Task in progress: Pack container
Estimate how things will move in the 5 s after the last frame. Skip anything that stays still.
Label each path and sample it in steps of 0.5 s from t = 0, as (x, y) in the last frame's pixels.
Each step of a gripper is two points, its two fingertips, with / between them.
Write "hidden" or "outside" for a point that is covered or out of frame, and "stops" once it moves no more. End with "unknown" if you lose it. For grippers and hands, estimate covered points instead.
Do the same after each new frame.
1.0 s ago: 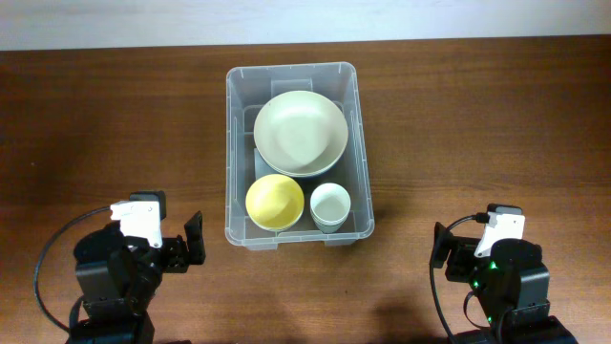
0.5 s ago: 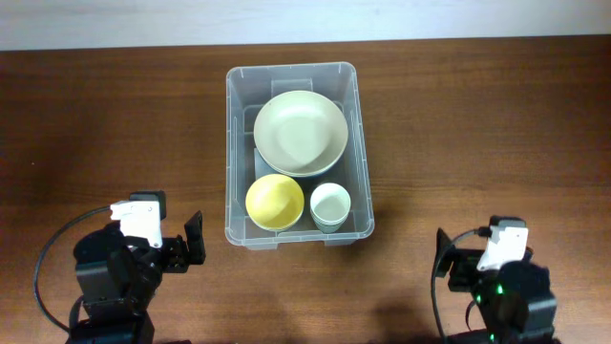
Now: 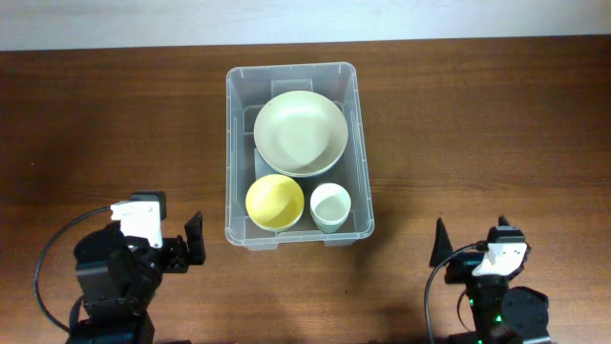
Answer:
robot's left gripper: (144, 215)/(199, 215) (145, 216)/(199, 215) (145, 216)/(199, 215) (145, 216)/(199, 215) (142, 236)/(197, 234) (159, 218)/(213, 224) (157, 214)/(211, 221) (156, 214)/(210, 221) (149, 210)/(205, 215) (144, 220)/(198, 216) (147, 220)/(200, 216)
robot's right gripper: (440, 219)/(496, 218) (434, 206)/(487, 205) (431, 209)/(483, 208) stops

